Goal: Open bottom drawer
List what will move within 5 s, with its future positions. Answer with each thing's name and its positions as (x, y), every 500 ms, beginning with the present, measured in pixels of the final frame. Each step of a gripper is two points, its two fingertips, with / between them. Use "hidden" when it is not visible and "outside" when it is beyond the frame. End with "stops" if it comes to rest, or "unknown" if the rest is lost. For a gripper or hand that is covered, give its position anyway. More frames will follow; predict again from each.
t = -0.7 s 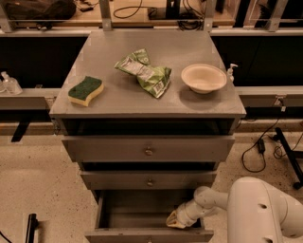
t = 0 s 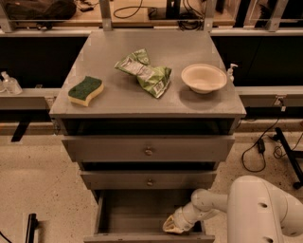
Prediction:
gray drawer with round knob: (150, 220) (150, 220) (150, 220) (150, 220) (150, 220) (150, 220) (150, 220) (150, 220) (150, 224) (150, 225) (150, 226)
white gripper with yellow fingers: (163, 228)/(165, 231) (164, 225)/(165, 227) (165, 222)/(166, 224) (166, 215)/(165, 225) (165, 213)/(165, 224) (165, 217)/(165, 219) (163, 219)/(163, 221) (160, 225)/(161, 228) (160, 232)/(161, 235) (160, 233)/(161, 236) (160, 234)/(161, 238)

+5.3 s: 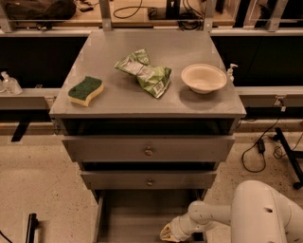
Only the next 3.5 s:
white gripper with yellow fingers: (160, 235)/(161, 239) (160, 235)/(161, 239) (160, 235)/(161, 239) (160, 235)/(161, 239) (159, 231)/(161, 239) (159, 226)/(161, 238) (161, 227)/(163, 233) (163, 227)/(164, 230)

